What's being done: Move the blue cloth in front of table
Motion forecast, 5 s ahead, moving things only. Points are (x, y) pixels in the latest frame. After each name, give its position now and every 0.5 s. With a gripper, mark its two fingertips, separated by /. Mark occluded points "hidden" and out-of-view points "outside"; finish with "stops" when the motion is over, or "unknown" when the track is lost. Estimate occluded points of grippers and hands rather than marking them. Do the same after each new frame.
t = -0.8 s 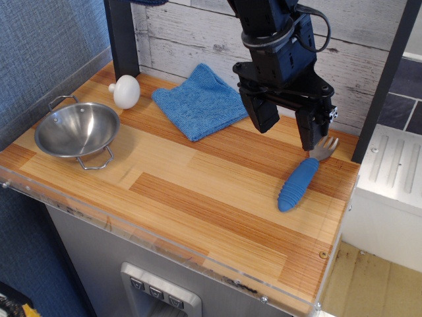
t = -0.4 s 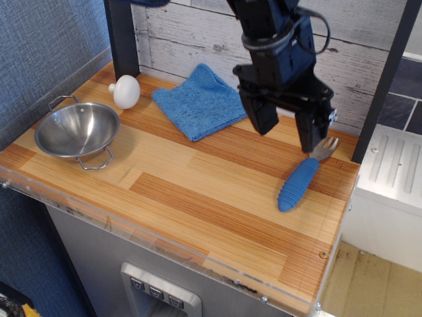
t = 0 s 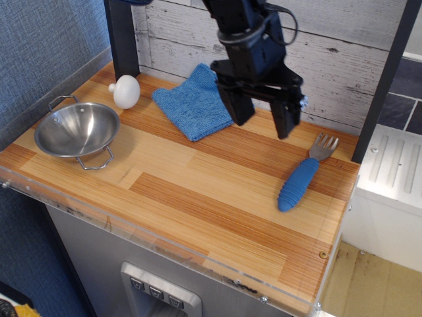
blue cloth: (200, 104) (200, 104) (200, 104) (200, 104) (200, 104) (206, 106) (216, 122) (212, 154) (193, 190) (183, 205) (187, 197)
black robot gripper: (243, 122)/(284, 136) (220, 110)/(258, 123) (198, 99)/(233, 109) (188, 97)/(221, 107) (183, 108)/(216, 119) (188, 109)/(222, 121) (198, 123)/(233, 136) (192, 155)/(229, 170) (170, 194)/(212, 210) (161, 206)/(206, 222) (171, 180)/(216, 197)

